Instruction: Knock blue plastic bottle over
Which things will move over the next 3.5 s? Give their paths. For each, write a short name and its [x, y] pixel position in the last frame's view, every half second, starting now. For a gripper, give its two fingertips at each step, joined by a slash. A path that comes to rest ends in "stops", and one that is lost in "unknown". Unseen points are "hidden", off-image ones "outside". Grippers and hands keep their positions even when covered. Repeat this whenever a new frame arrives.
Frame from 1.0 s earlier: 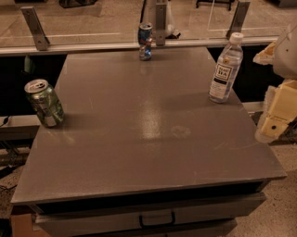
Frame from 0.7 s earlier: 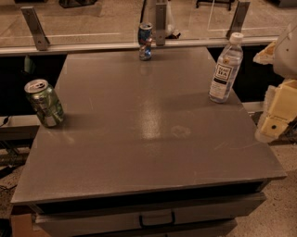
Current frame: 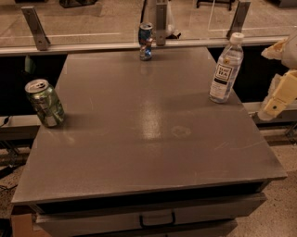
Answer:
clear plastic tea bottle with blue and white label: [226, 70] [226, 70] [226, 70] [218, 71] [188, 96] [173, 110] [173, 124] [178, 134]
robot gripper with yellow fingers: [263, 117]/[262, 54] [255, 103]/[257, 54] [241, 104]/[246, 59] [224, 101]/[227, 58] [207, 94]/[202, 51] [197, 92]/[189, 45] [202, 88]/[199, 40] [211, 85]/[213, 36]

